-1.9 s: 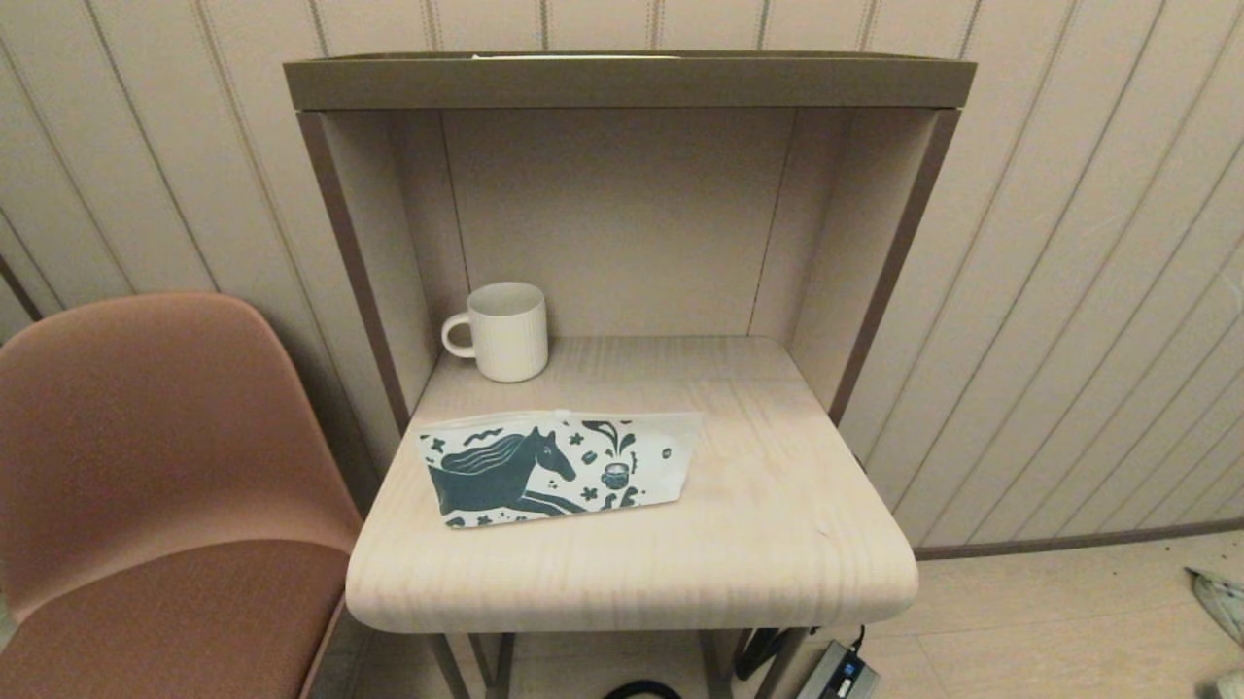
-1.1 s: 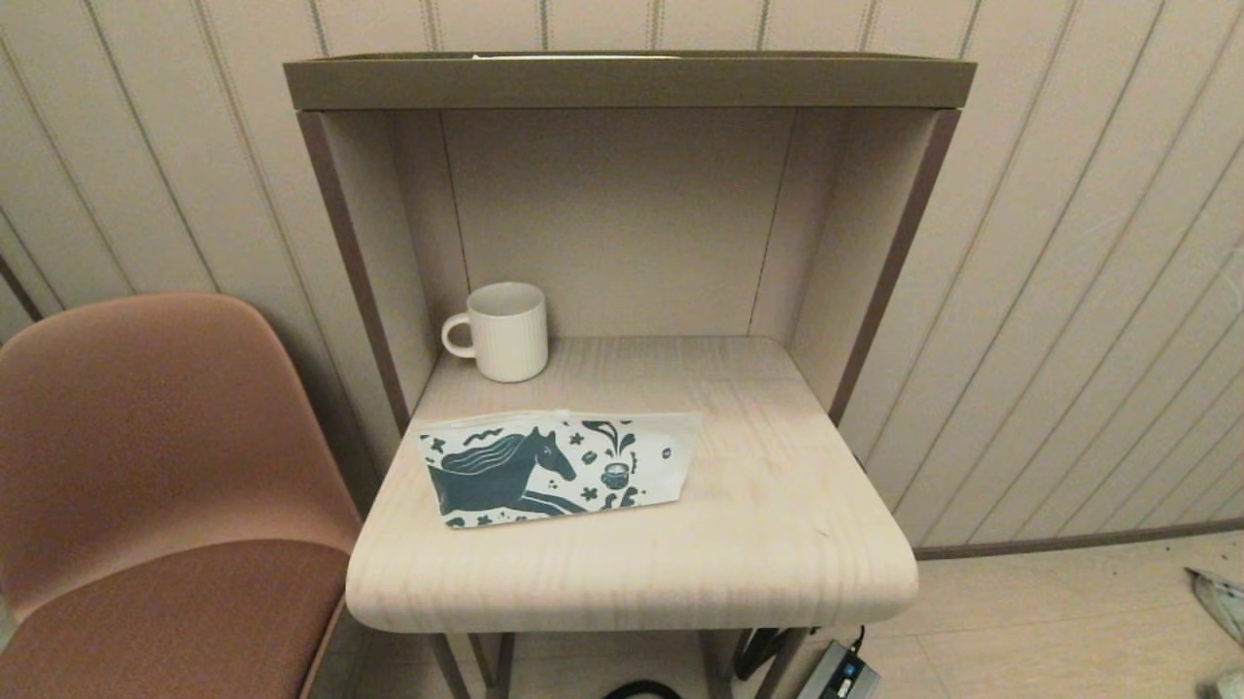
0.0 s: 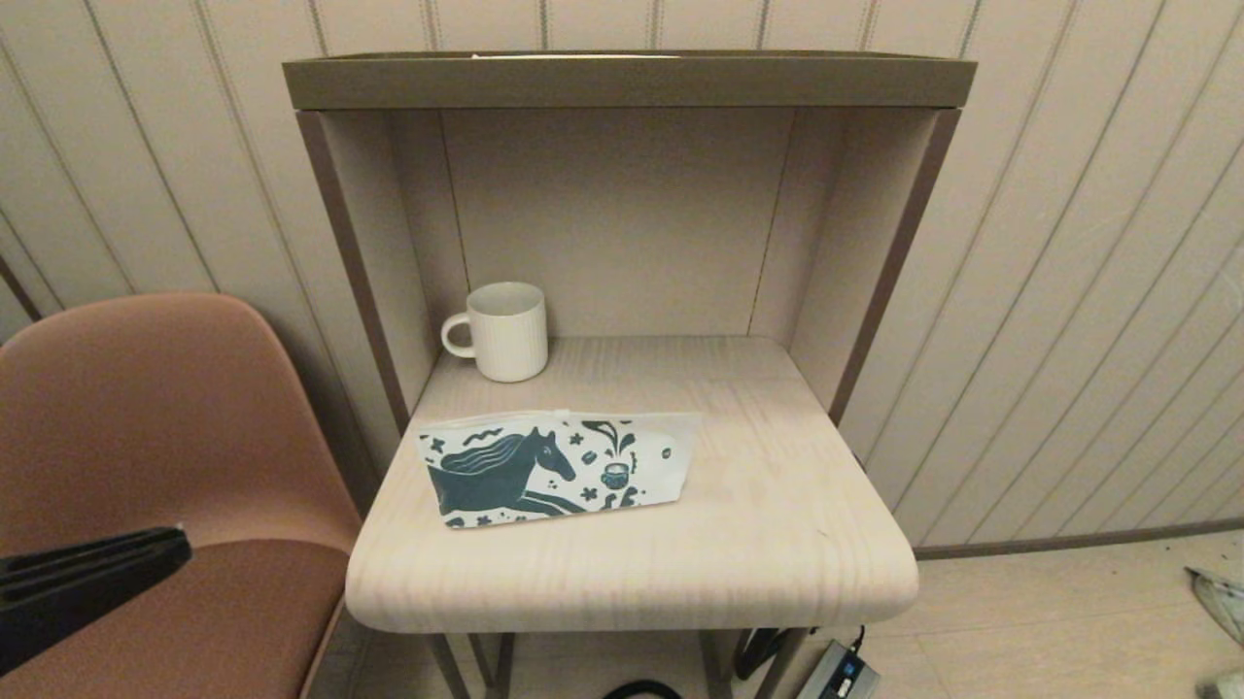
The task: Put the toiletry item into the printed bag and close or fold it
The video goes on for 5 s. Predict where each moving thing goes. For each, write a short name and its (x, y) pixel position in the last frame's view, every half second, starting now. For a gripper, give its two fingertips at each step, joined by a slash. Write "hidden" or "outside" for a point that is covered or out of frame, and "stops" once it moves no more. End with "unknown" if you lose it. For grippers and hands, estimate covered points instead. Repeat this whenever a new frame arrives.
robot's left gripper: (183, 522)/(185, 529) (296, 477)/(307, 543) (344, 438)/(355, 533) (384, 433)/(395, 529) (404, 411)/(416, 493) (442, 418)/(450, 505) (473, 424)/(478, 516) (484, 431)/(489, 523) (488, 437)/(493, 519) (491, 475)/(491, 477) (490, 467)/(490, 469)

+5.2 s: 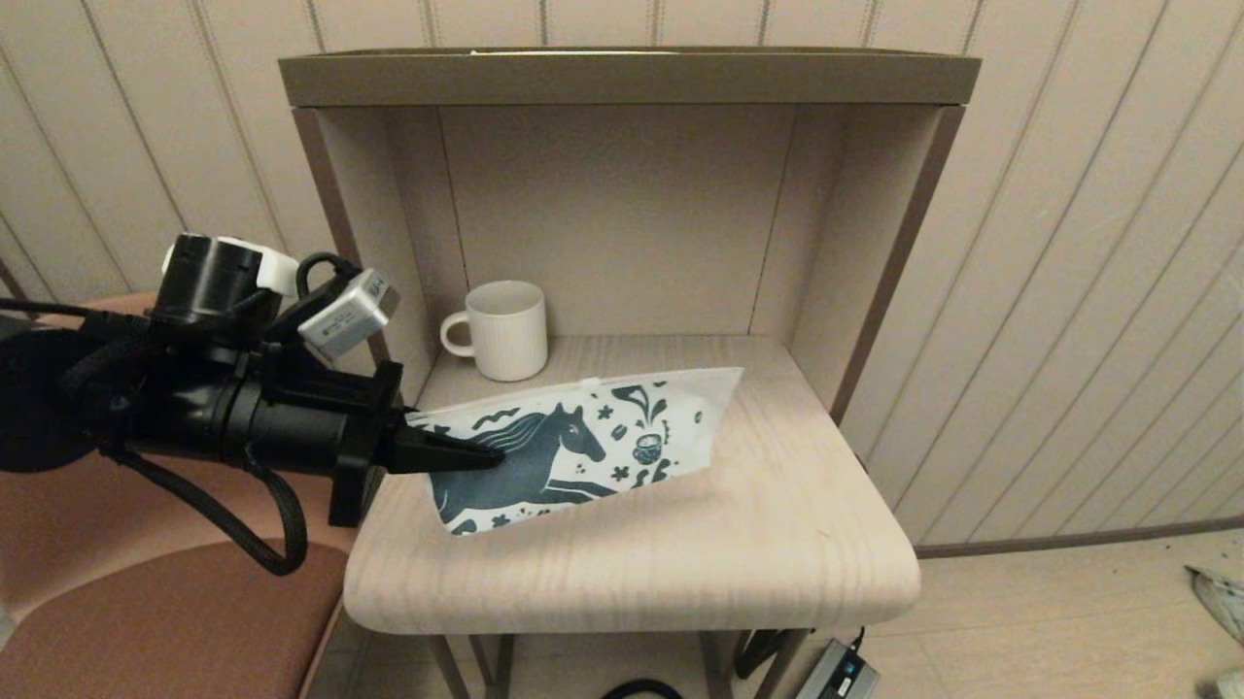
horse-print zip bag: (571, 447) (610, 456) (642, 481) (705, 548) (748, 583) (752, 585) (752, 588) (751, 592) (751, 596) (748, 600) (744, 605)
robot's left gripper: (502, 445)/(502, 447) (518, 438)/(518, 441) (554, 459)/(554, 462) (607, 530)/(607, 534) (630, 552)/(630, 556) (624, 555)/(624, 560) (622, 561)/(622, 565) (622, 566)/(621, 571) (622, 566)/(621, 571) (621, 571)/(621, 576) (619, 576)/(618, 581)
robot's right gripper: outside outside outside (1230, 418)/(1226, 414) (961, 368)/(959, 365) (868, 391)/(854, 359) (850, 420)/(847, 414) (832, 399)/(830, 394) (865, 472)/(822, 377) (848, 574)/(777, 411) (807, 608)/(747, 435)

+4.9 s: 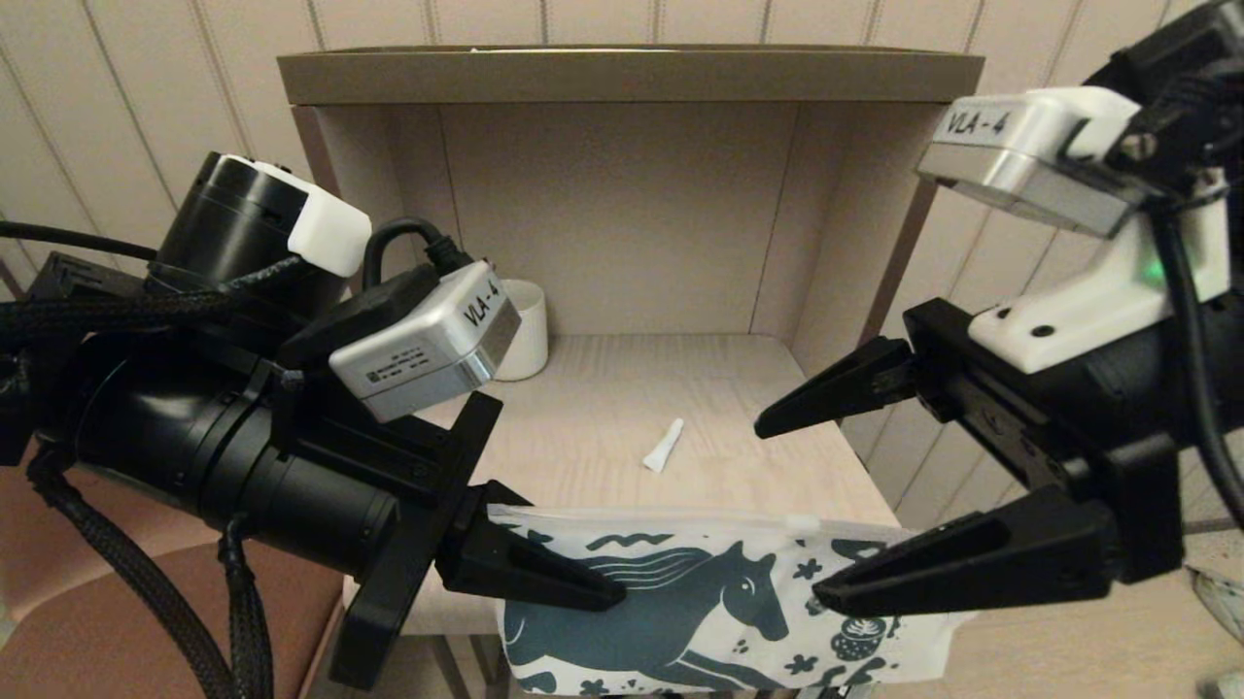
horse-print zip bag: (744, 604) (742, 610) (741, 606) (741, 604) (741, 608) (741, 608) (741, 612) (741, 616) (746, 629) (754, 622) (761, 619)
robot's right gripper: (815, 601)/(753, 430) (797, 612)/(741, 435) (801, 634)/(741, 447) (802, 635)/(742, 445) (795, 627)/(742, 442) (778, 586)/(743, 443) (756, 520)/(754, 510) (757, 527)/(754, 516) (782, 549)/(779, 538) (829, 536)/(825, 525) (908, 528)/(904, 517)

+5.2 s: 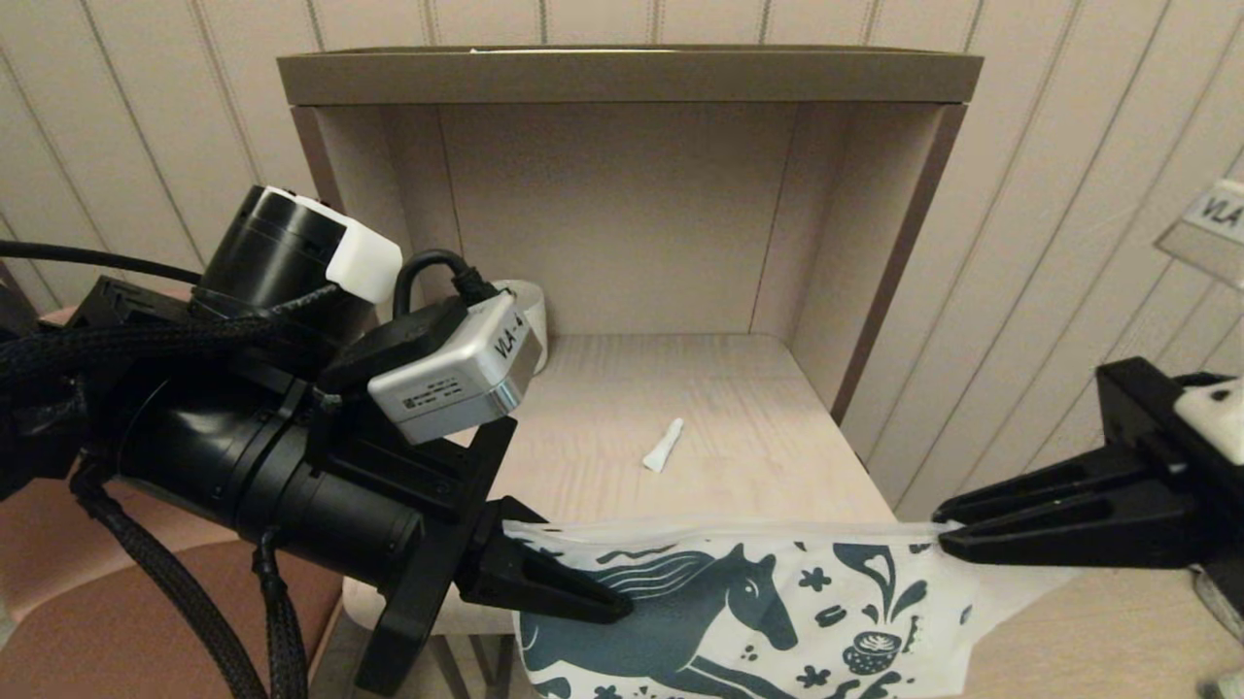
horse-print zip bag: (764, 619) (753, 623) (736, 617) (670, 560) (592, 477) (582, 461) (573, 445) (567, 434) (559, 436) (551, 436) (543, 434)
robot's left gripper: (623, 584)/(623, 588) (627, 581)/(626, 586) (625, 588)/(625, 592) (562, 537)/(562, 541) (502, 466)/(502, 469) (492, 455)/(492, 458) (483, 439)/(483, 442) stops
robot's right gripper: (936, 532)/(931, 522) (955, 531)/(950, 516) (956, 552)/(917, 443) (865, 440)/(877, 380) (781, 409)/(827, 373) (749, 414)/(800, 380) (739, 416)/(763, 400) (710, 428)/(714, 425) (673, 444)/(710, 419) (641, 462)/(693, 427) (613, 461)/(672, 425)

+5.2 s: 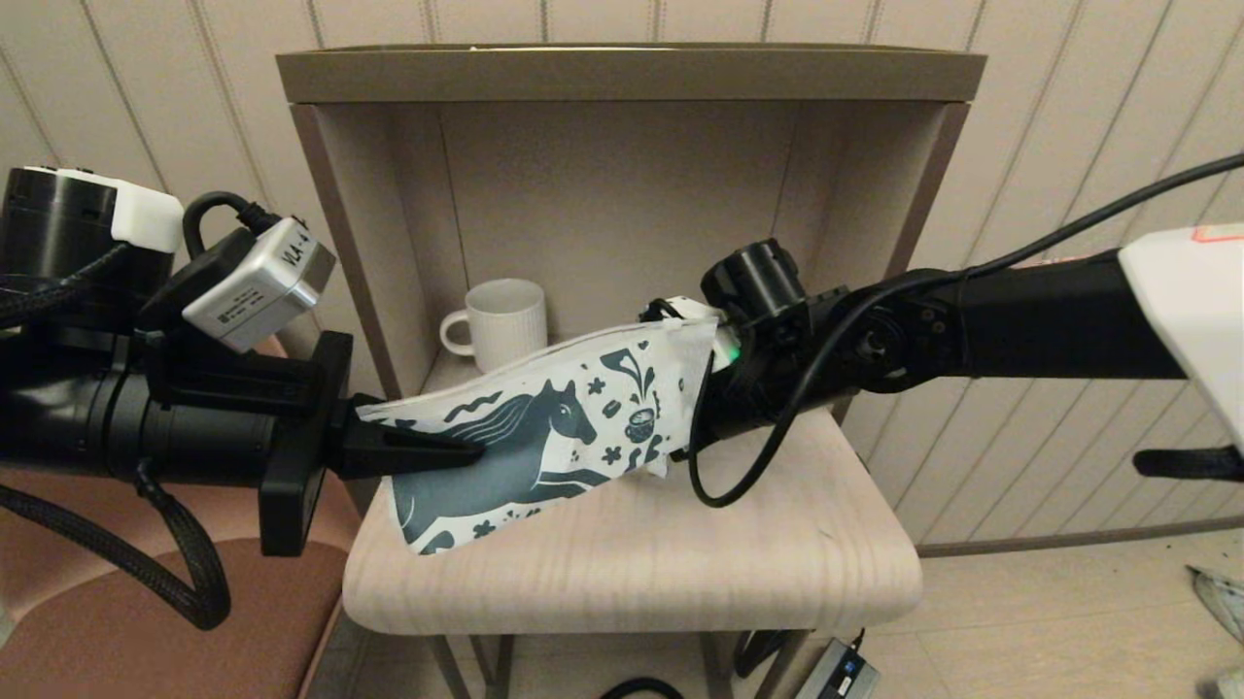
horse-print zip bag: (540, 433) (533, 437) (540, 437) (539, 437) (538, 437) (540, 436) (597, 424) (592, 440) (619, 490) (639, 507) (650, 447)
small white tube: hidden hidden hidden hidden hidden hidden hidden (842, 326) (824, 317) (781, 375) (786, 423)
robot's left gripper: (479, 435)/(480, 438) (479, 438)/(480, 441) (479, 439)/(479, 442) (478, 439)/(478, 442) (476, 440)/(476, 443) (476, 439)/(476, 442) (485, 440)/(485, 443) (507, 443)/(508, 446) (549, 476)/(549, 480) (572, 491)/(572, 495) (571, 420)/(572, 424)
robot's right gripper: (604, 464)/(664, 427) (604, 474)/(666, 434) (623, 469)/(688, 428) (620, 469)/(687, 427) (632, 453)/(669, 429) (650, 446)/(653, 444) (675, 419)/(677, 418) (808, 328)/(811, 327) (799, 296)/(801, 295) (747, 363)/(749, 361) (751, 428)/(753, 425)

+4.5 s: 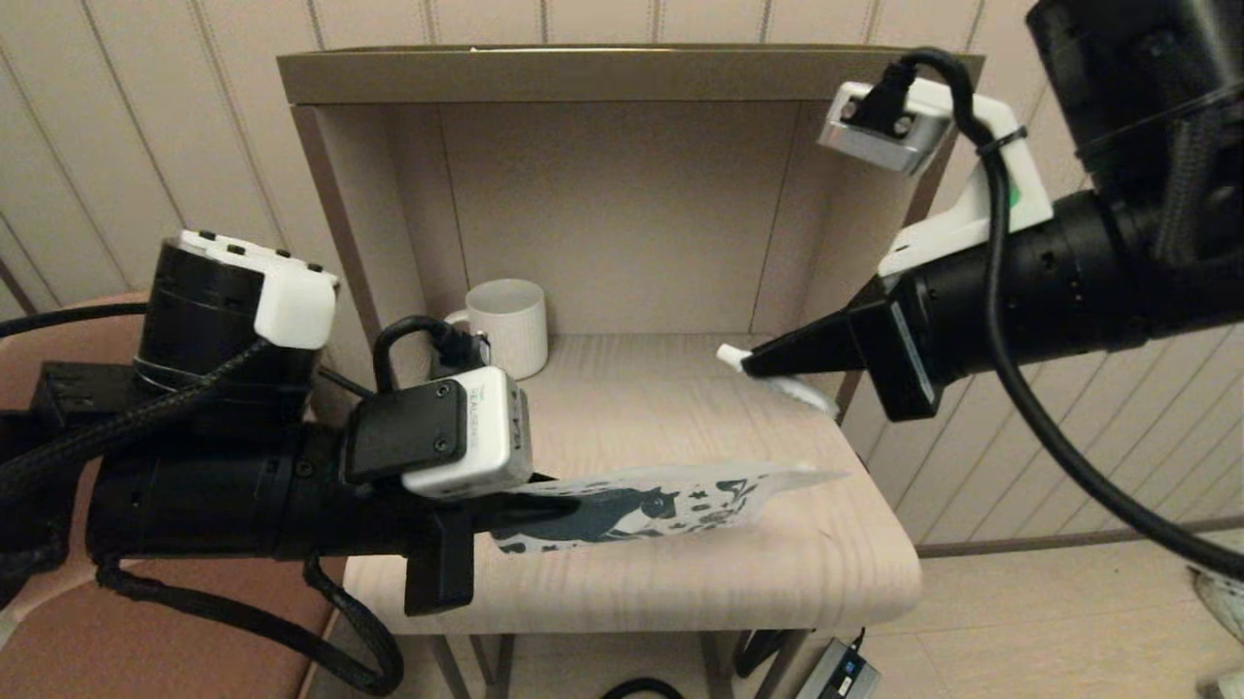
horse-print zip bag: (640, 507) (650, 443) (655, 452) (657, 462) (651, 464) (627, 471) (653, 476) (655, 474) (649, 474) (640, 475) (626, 472)
small white tube: (777, 381) (787, 426) (786, 443) (778, 475) (766, 491) (740, 468) (760, 482) (771, 480) (759, 484) (740, 484) (711, 468)
robot's left gripper: (572, 486)/(572, 490) (571, 422)/(572, 425) (569, 444)/(570, 448) (572, 449)/(573, 452) (573, 451)/(574, 454) (575, 458)/(575, 462) (578, 459)/(579, 462) (580, 461)/(581, 464) stops
robot's right gripper: (744, 371)/(746, 369) (752, 426)/(754, 423) (754, 422)/(756, 419) (741, 471)/(744, 467) (728, 485)/(730, 481) (704, 464)/(706, 461) (724, 477)/(726, 474) (735, 475)/(737, 472) (726, 484)/(728, 481) (707, 483)/(709, 480) (664, 457)/(666, 454)

